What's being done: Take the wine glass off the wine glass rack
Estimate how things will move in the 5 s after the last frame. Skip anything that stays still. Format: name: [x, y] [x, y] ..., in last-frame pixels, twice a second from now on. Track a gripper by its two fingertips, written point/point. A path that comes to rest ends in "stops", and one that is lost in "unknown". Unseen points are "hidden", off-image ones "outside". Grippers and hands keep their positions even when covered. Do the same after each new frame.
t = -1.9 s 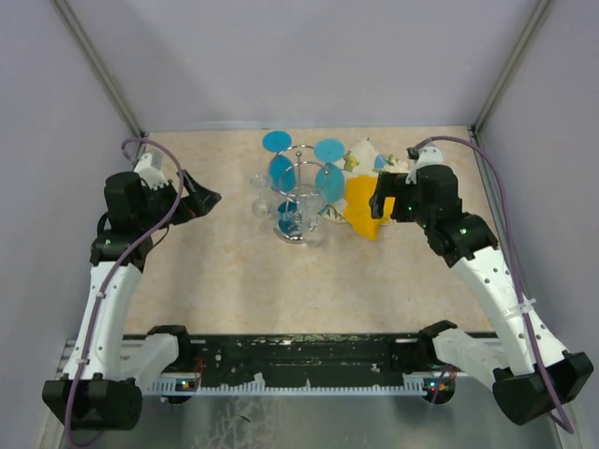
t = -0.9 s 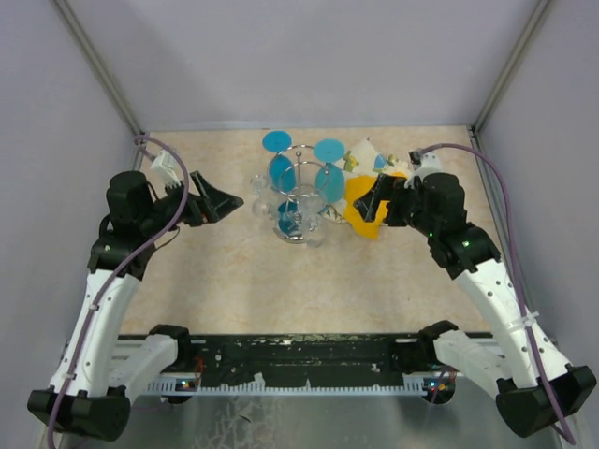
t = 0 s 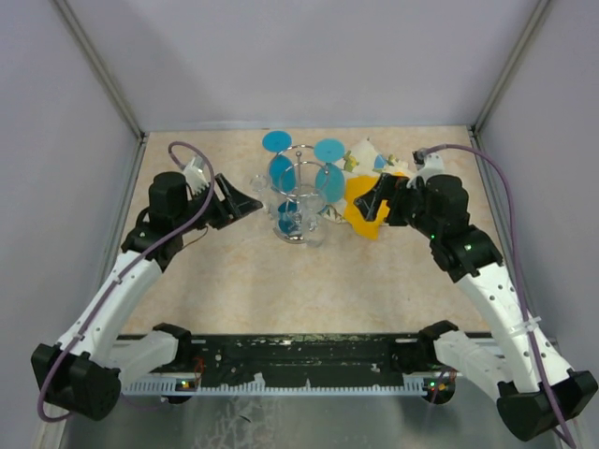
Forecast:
clear wine glass: [314, 224] [314, 224] [314, 224] [314, 224] [314, 224] [313, 222] [312, 213] stops
robot's left gripper: [248, 211]/[261, 204] [248, 196]/[256, 189] [245, 189]/[251, 182] [250, 185]/[254, 179] [254, 182]/[255, 181] [250, 184]/[250, 183] [244, 187]/[245, 186] [241, 188]/[244, 184] [245, 190]/[247, 187] [249, 188]/[249, 188] [244, 190]/[248, 184]

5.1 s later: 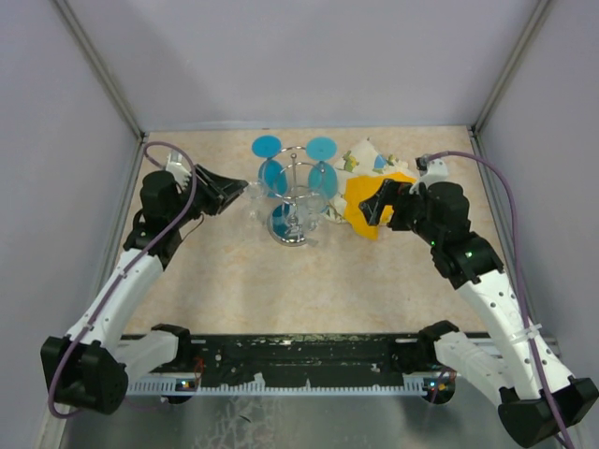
clear wine glass: [256, 205] [260, 206] [263, 206] [261, 204] [260, 200] [244, 205] [238, 220] [244, 247] [246, 265] stops
robot's left gripper: [242, 189]/[246, 182] [247, 188]/[250, 183] [253, 187]/[256, 181] [257, 185]/[257, 185] [252, 180]/[252, 180] [240, 188]/[240, 188] [232, 220]/[232, 220] [229, 274]/[229, 274] [224, 301]/[224, 301] [226, 303]/[226, 303] [228, 297]/[228, 297]
robot's right gripper: [361, 203]/[393, 205] [361, 203]/[393, 204] [361, 203]/[393, 205] [362, 202]/[394, 204] [362, 204]/[394, 205] [361, 205]/[393, 206] [329, 232]/[341, 232] [284, 247]/[287, 263] [264, 238]/[263, 256] [242, 239]/[239, 258] [240, 236]/[238, 253]

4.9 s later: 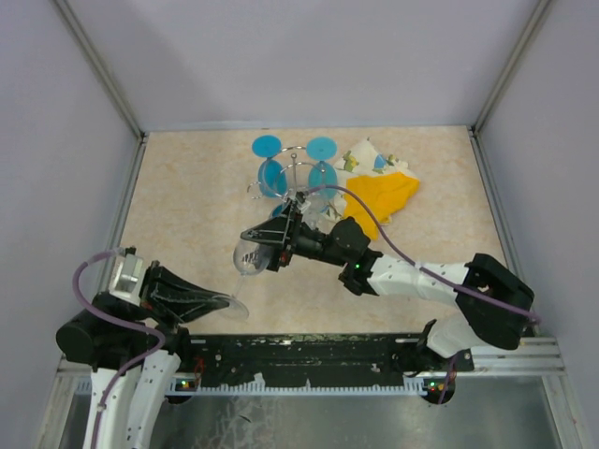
clear wine glass: [249, 265] [251, 263] [250, 261] [253, 259] [274, 252] [335, 233] [393, 220] hidden hidden hidden hidden
robot's left gripper: [228, 297]/[228, 297] [230, 293]/[230, 293] [231, 291]/[231, 291] [232, 281]/[231, 297] [228, 263]/[229, 303] [228, 250]/[234, 280] [228, 242]/[236, 266] [229, 243]/[238, 264] [234, 234]/[244, 249] [223, 217]/[238, 230] [205, 207]/[225, 215]
robot's right gripper: [240, 237]/[238, 254] [240, 233]/[239, 252] [239, 235]/[238, 252] [236, 234]/[237, 251] [260, 221]/[263, 233] [339, 203]/[353, 210] [408, 198]/[436, 208] [430, 185]/[456, 197] [442, 163]/[463, 175] [443, 158]/[463, 169] [448, 161]/[468, 172]

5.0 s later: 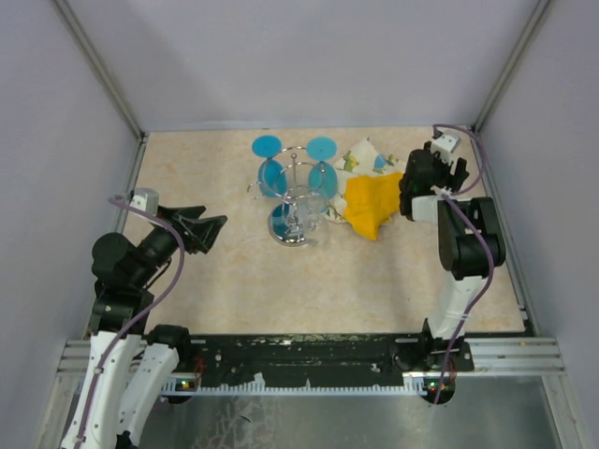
robot's left gripper: [204, 207]/[224, 215] [204, 205]/[224, 212] [203, 207]/[224, 213] [205, 208]/[225, 214] [205, 208]/[225, 213] [205, 208]/[225, 213] [221, 213]/[237, 220] [262, 231]/[269, 231] [293, 225]/[300, 222] [299, 202]/[307, 199] [302, 203]/[309, 200]
robot's right gripper: [448, 162]/[468, 173] [444, 167]/[470, 182] [453, 165]/[481, 184] [459, 164]/[488, 186] [452, 165]/[481, 185] [451, 163]/[481, 183] [444, 159]/[475, 177] [389, 185]/[414, 193] [381, 199]/[401, 207] [386, 198]/[409, 206] [391, 200]/[415, 208]

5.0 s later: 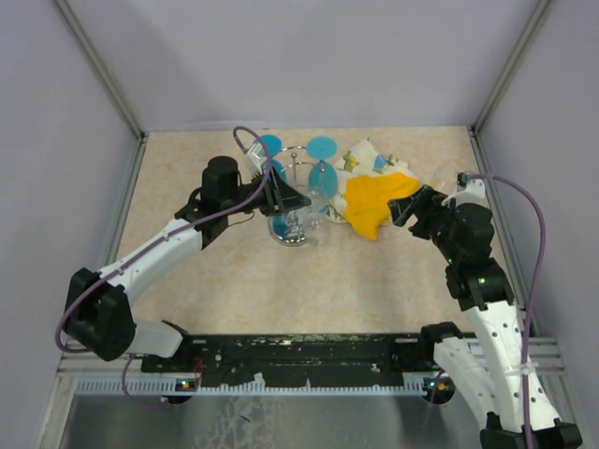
clear wine glass: [312, 211] [313, 211] [314, 212] [313, 213] [316, 215] [320, 220] [320, 233] [324, 241] [332, 243] [340, 245] [353, 254]
robot's left gripper: [303, 202]/[309, 199] [308, 199]/[308, 199] [308, 200]/[308, 200] [309, 204]/[309, 204] [311, 207]/[311, 207] [315, 219]/[315, 219] [310, 232]/[310, 232] [321, 261]/[321, 261] [327, 270]/[327, 270] [325, 271]/[325, 271] [335, 283]/[335, 283]
robot's right gripper: [390, 201]/[415, 209] [391, 203]/[416, 211] [391, 203]/[415, 212] [390, 203]/[415, 212] [388, 203]/[413, 212] [384, 205]/[409, 213] [360, 221]/[370, 235] [361, 231]/[356, 251] [362, 235]/[354, 261] [359, 236]/[354, 263] [357, 230]/[352, 257]

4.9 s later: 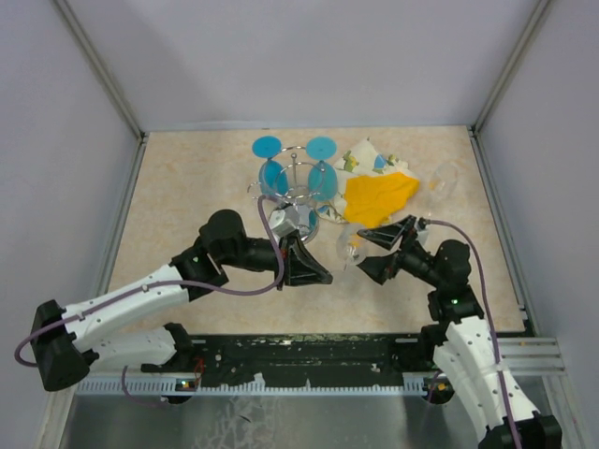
clear wine glass: [350, 252] [362, 264] [360, 262] [360, 261] [359, 261] [386, 242] [437, 239] hidden hidden hidden [489, 204]
robot's left gripper: [332, 279]/[332, 279] [342, 290]/[342, 290] [341, 288]/[341, 288] [342, 286]/[342, 288] [331, 261]/[328, 300] [303, 253]/[305, 295] [298, 253]/[304, 292] [304, 253]/[311, 291] [302, 255]/[310, 292] [309, 257]/[318, 292] [314, 260]/[324, 293]
robot's right gripper: [358, 232]/[353, 258] [356, 229]/[350, 253] [357, 230]/[350, 251] [357, 231]/[351, 250] [355, 232]/[351, 250] [383, 215]/[389, 232] [431, 220]/[451, 236] [467, 215]/[488, 234] [494, 202]/[513, 223] [497, 195]/[516, 214] [490, 190]/[509, 208]

